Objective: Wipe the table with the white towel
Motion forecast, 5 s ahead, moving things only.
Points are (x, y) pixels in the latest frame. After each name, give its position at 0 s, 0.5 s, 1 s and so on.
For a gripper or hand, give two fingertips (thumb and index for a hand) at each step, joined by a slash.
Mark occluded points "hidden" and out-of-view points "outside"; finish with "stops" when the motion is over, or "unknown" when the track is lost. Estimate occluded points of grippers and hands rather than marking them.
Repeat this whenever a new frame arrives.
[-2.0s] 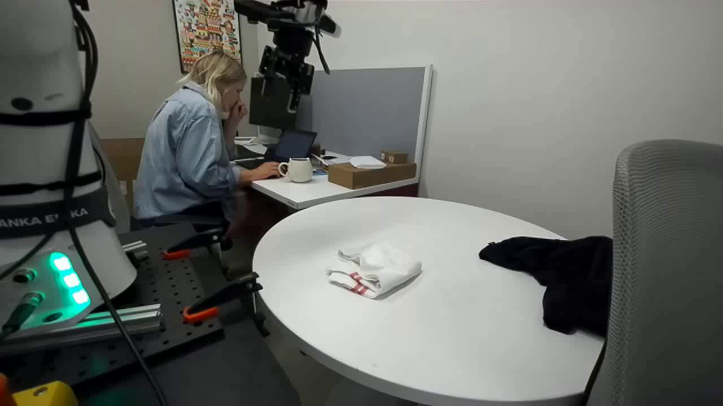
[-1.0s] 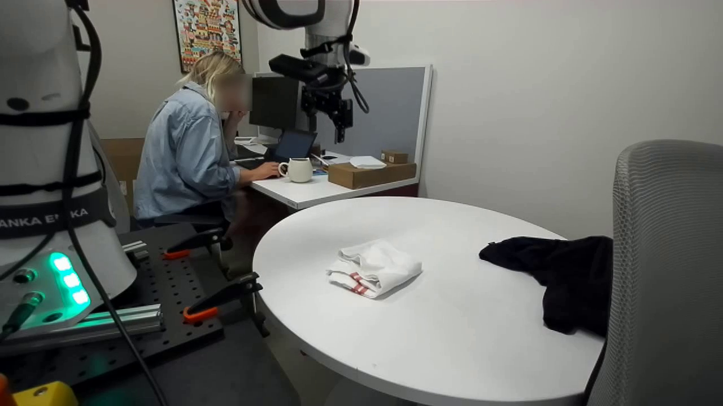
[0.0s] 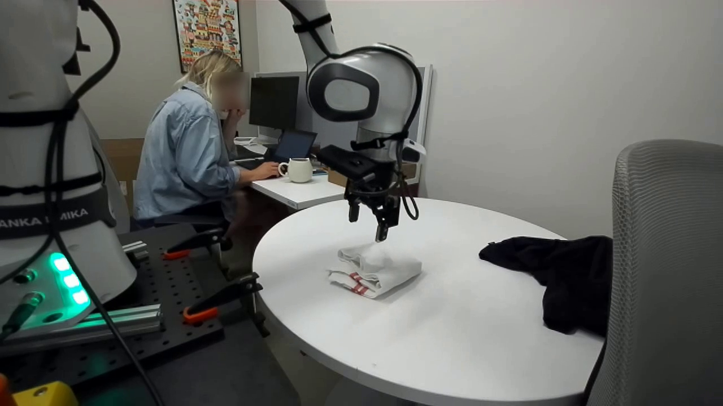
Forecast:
white towel with red stripes: (374, 270) (374, 270) (374, 271) (373, 271) (351, 255) (345, 244) (375, 253) (394, 282) (322, 272) (333, 254) (371, 261)
hand on the left: (235, 107)/(239, 100) (235, 107)/(239, 100) (235, 107)/(239, 100) (235, 107)/(239, 100) (234, 107)/(238, 100) (232, 106)/(237, 100) (232, 106)/(236, 99) (231, 107)/(236, 101) (226, 112)/(230, 106) (217, 118)/(222, 114) outside
gripper: (380, 240)/(355, 223) (390, 260)/(364, 245) (385, 264)/(362, 251) (378, 266)/(369, 261) (353, 249)/(351, 248) (332, 234)/(331, 233) (377, 248)/(375, 247) (398, 279)/(396, 278) (328, 266)/(327, 265) (331, 246)/(329, 245) (371, 253)/(369, 251)

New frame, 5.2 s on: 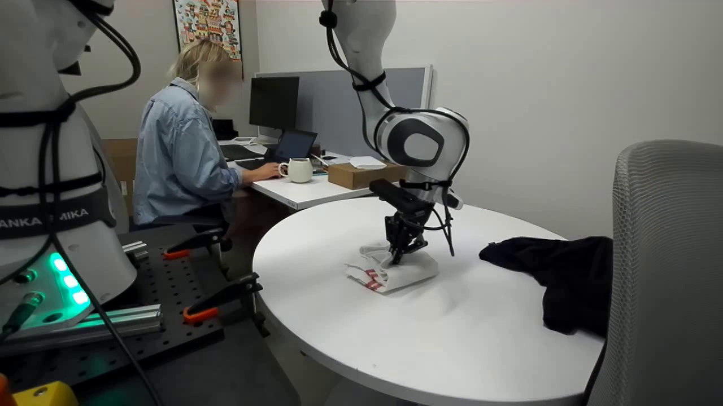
white towel with red stripes: (391, 268) (372, 259) (352, 249) (337, 241) (383, 259) (409, 274) (360, 262) (358, 250) (398, 266) (406, 281) (368, 271)
gripper: (392, 263)/(390, 262) (398, 286)/(396, 284) (330, 261)/(328, 259) (339, 237)/(338, 236) (391, 246)/(390, 245) (414, 272)/(412, 270) (353, 259)/(352, 258) (354, 244)/(352, 243) (403, 258)/(401, 257) (425, 290)/(423, 288) (365, 264)/(363, 262)

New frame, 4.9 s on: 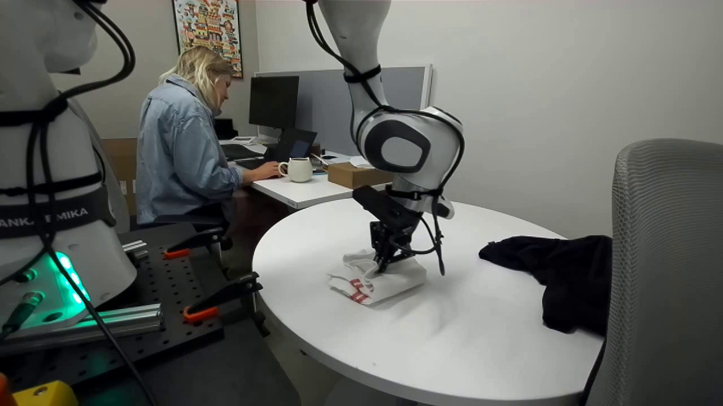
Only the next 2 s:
white towel with red stripes: (375, 276) (349, 257) stops
gripper: (379, 273)/(377, 271) (353, 254)/(344, 248) (363, 246)/(342, 231) (367, 191)/(345, 178) (356, 156)/(337, 145)

